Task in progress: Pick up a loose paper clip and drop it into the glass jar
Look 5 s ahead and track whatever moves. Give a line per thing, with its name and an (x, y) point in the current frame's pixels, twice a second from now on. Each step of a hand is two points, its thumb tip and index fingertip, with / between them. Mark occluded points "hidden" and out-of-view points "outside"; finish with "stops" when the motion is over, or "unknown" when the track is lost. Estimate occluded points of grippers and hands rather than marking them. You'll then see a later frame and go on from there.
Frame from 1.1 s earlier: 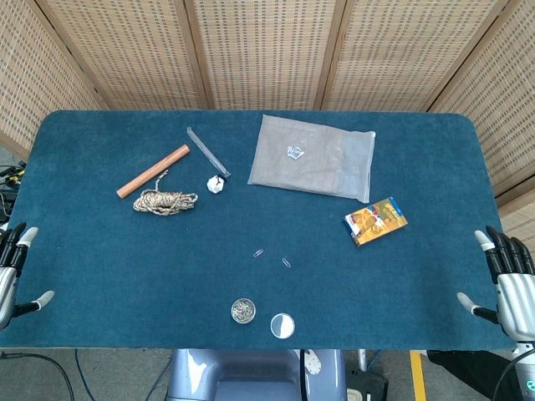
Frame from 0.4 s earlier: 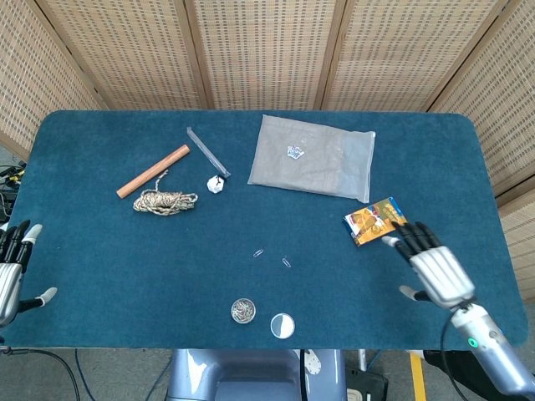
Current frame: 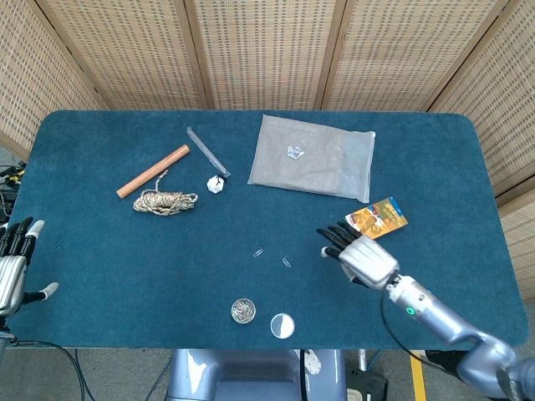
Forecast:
right robot hand: (350, 278)/(324, 255) (314, 281)/(290, 265) (300, 281)/(279, 266) (296, 278)/(277, 264) (305, 276)/(288, 262) (322, 274)/(305, 259) (319, 273)/(303, 256) (300, 268)/(292, 256) (295, 267)/(289, 258) stops

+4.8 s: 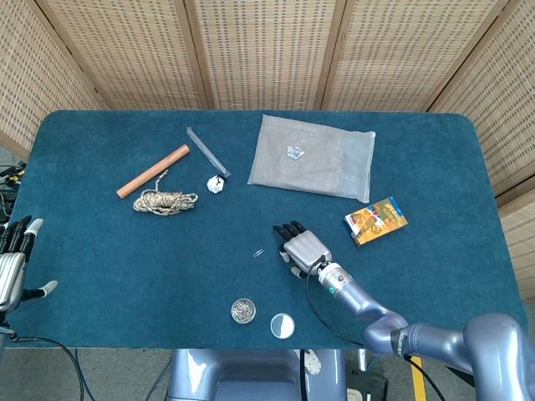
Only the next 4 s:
right robot hand: (293, 268)/(288, 261) (292, 265)/(288, 262) (293, 264)/(290, 262) (288, 263)/(285, 261) (264, 303)/(259, 301) (248, 313)/(242, 311) (242, 313)/(237, 311) (248, 319)/(235, 310) (277, 291)/(253, 271)

